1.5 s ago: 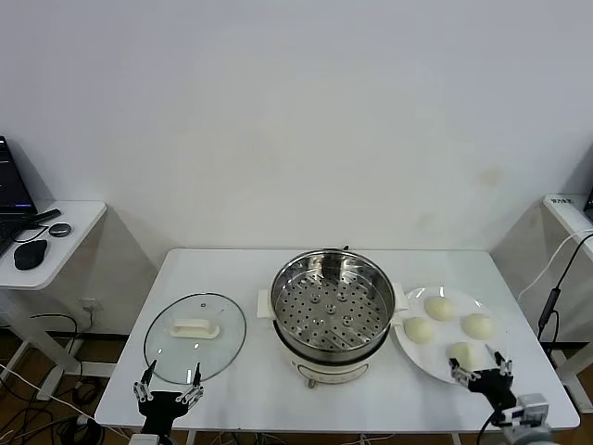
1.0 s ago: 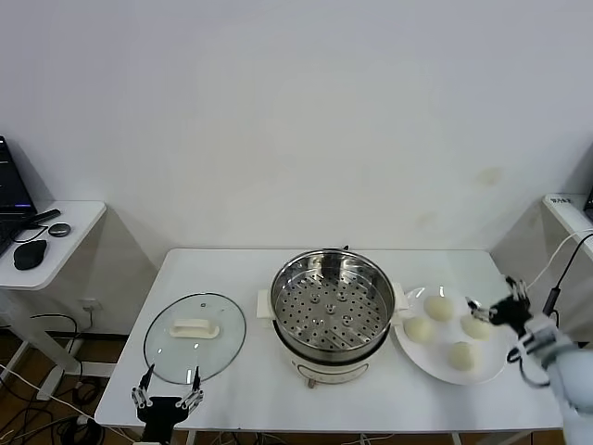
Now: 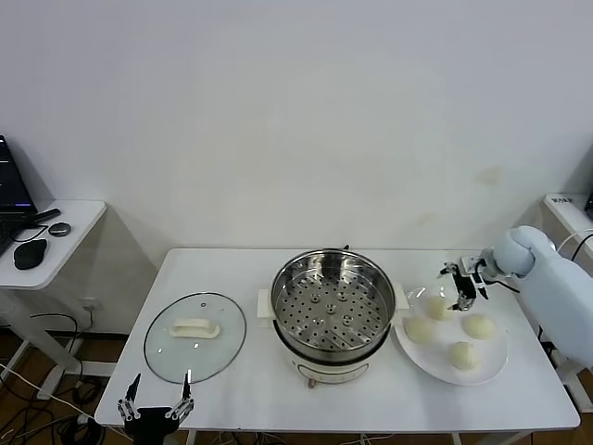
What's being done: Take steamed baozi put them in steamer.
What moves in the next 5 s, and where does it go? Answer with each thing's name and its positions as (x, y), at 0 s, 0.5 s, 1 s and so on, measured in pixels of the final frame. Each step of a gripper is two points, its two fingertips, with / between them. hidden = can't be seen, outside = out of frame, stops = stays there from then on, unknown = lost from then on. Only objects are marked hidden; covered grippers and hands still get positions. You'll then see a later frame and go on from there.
white steamed baozi: (439, 308) (439, 308) (439, 308) (439, 307) (435, 295) (402, 255) (342, 238) (327, 260) (322, 276) stops
robot's left gripper: (140, 373)/(186, 373) (140, 377)/(186, 378) (141, 382)/(186, 382) (144, 383)/(189, 383) (146, 382)/(191, 383) (143, 372)/(188, 372) (139, 371)/(186, 369) (140, 367)/(187, 364) (138, 365)/(186, 362) stops
robot's right gripper: (439, 283)/(448, 312) (441, 290)/(448, 319) (437, 294)/(444, 322) (438, 297)/(443, 320) (440, 290)/(443, 305) (387, 235)/(394, 251) (323, 239)/(340, 249) (314, 264)/(332, 268) (314, 277)/(334, 279) (309, 273)/(342, 279) (331, 223)/(357, 249)

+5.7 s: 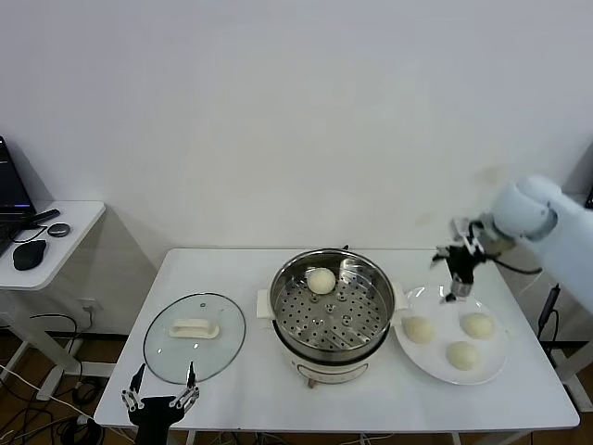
white steamed baozi: (419, 329) (419, 329) (418, 329) (418, 329) (416, 329) (422, 317) (394, 296) (342, 273) (302, 293) (294, 307) (293, 309)
robot's left gripper: (144, 363)/(191, 361) (146, 373)/(193, 371) (147, 377)/(193, 375) (148, 378)/(194, 377) (150, 379)/(195, 377) (153, 375)/(197, 374) (151, 363)/(196, 363) (149, 364)/(195, 362) (149, 362)/(196, 360) stops
robot's right gripper: (433, 277)/(442, 311) (434, 305)/(443, 338) (424, 312)/(433, 343) (417, 313)/(425, 343) (416, 318)/(422, 347) (420, 316)/(423, 329) (409, 262)/(413, 276) (339, 262)/(343, 276) (299, 292)/(302, 305) (291, 302)/(295, 319) (299, 280)/(307, 311)

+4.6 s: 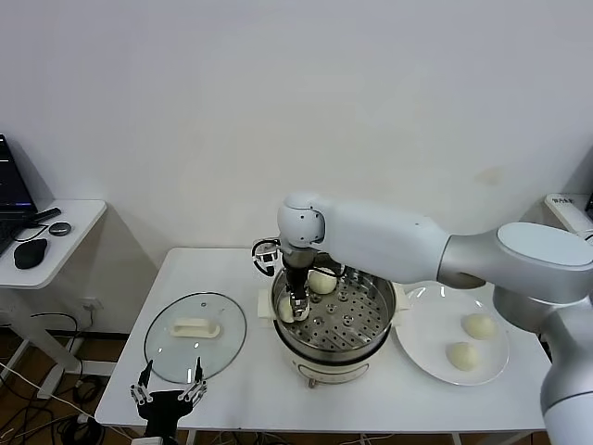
white steamed baozi: (463, 355) (463, 355) (463, 355) (463, 355) (463, 355) (463, 355) (463, 355) (445, 331) (414, 290) (382, 250) (347, 268)
robot's left gripper: (152, 360)/(197, 358) (153, 359)/(198, 357) (149, 362)/(195, 359) (146, 375)/(192, 372) (147, 378)/(193, 376) (150, 381)/(196, 379) (153, 379)/(198, 378) (155, 378)/(199, 377) (155, 373)/(199, 371) (147, 369)/(192, 366) (144, 363)/(191, 359)
robot's right gripper: (290, 300)/(295, 321) (310, 269)/(319, 301) (412, 248)/(422, 282) (469, 308)/(484, 342) (473, 335)/(491, 368) (460, 335)/(476, 367) (455, 339)/(470, 370) (457, 343)/(466, 364) (449, 305)/(458, 324) (380, 238)/(392, 257) (335, 270)/(357, 280)

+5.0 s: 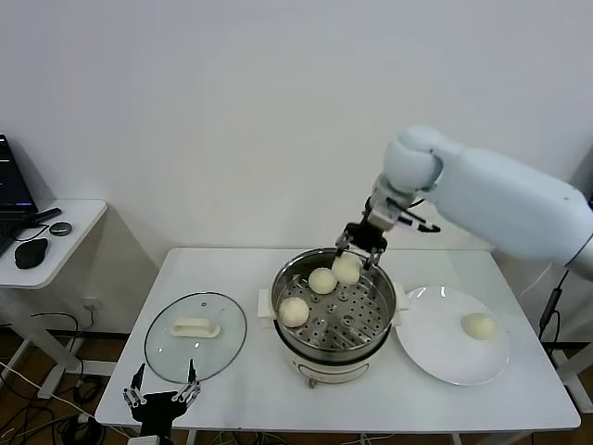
white steamed baozi: (347, 268) (335, 311) (330, 335) stops
white steamed baozi: (478, 325) (478, 325) (478, 325) (478, 325) (478, 325) (478, 325) (478, 325) (478, 325) (478, 325) (478, 324) (473, 312)
robot's right gripper: (335, 270)/(357, 280) (322, 314)/(346, 315) (317, 337)/(342, 335) (315, 307)/(353, 317) (393, 244)/(413, 276) (473, 264)/(482, 297) (482, 295)/(493, 326) (475, 309)/(486, 339) (473, 312)/(483, 341) (475, 313)/(484, 341) (477, 309)/(482, 330)

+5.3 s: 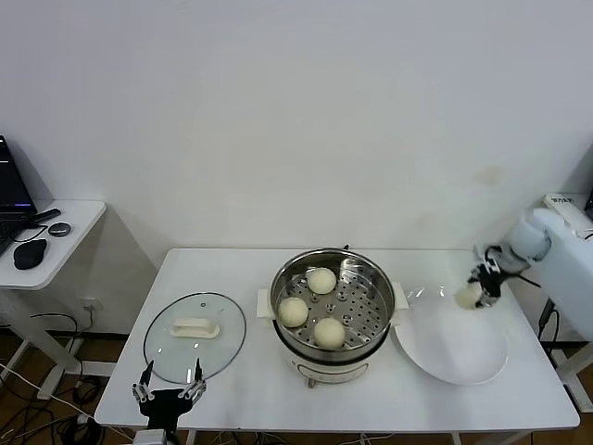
white steamed baozi: (468, 296) (407, 262) (363, 270) (359, 290) (361, 299) stops
robot's left gripper: (153, 361)/(197, 359) (152, 353)/(197, 351) (149, 348)/(195, 346) (149, 348)/(195, 345) (148, 346)/(193, 344) (146, 340)/(192, 336) (136, 328)/(182, 325) (129, 302)/(166, 315) (177, 299)/(186, 320) (181, 302)/(186, 324) (184, 307)/(187, 329)
robot's right gripper: (463, 284)/(468, 304) (395, 244)/(399, 263) (363, 265)/(367, 284) (360, 286)/(363, 305) (359, 276)/(364, 307) (372, 222)/(365, 254) (423, 192)/(395, 212) (473, 254)/(440, 255) (486, 292)/(452, 288) (490, 305)/(456, 301) (492, 310)/(458, 305)

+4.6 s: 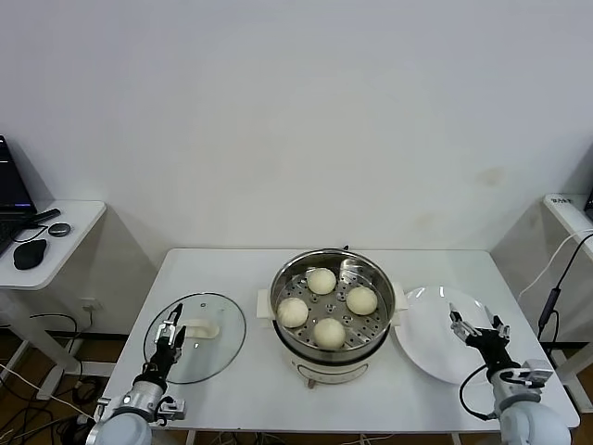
glass lid with white handle: (195, 337) (195, 337) (195, 337) (195, 337) (195, 337) (195, 337) (190, 335) (183, 322) (177, 302) (238, 293) (303, 290)
robot's left gripper: (182, 304)/(187, 326) (183, 307)/(186, 328) (182, 301)/(187, 323) (180, 295)/(187, 316) (186, 293)/(192, 314) (185, 297)/(189, 312) (186, 306)/(187, 309) (171, 288)/(172, 291) (160, 268)/(162, 270) (217, 256)/(219, 259) (294, 249)/(295, 252)
robot's right gripper: (490, 307)/(456, 302) (492, 311)/(458, 305) (493, 316)/(459, 310) (492, 320)/(458, 314) (491, 322)/(458, 317) (491, 323)/(458, 317) (493, 323)/(459, 317) (495, 318)/(461, 312) (504, 318)/(470, 312) (510, 326)/(475, 318) (511, 330)/(476, 322)

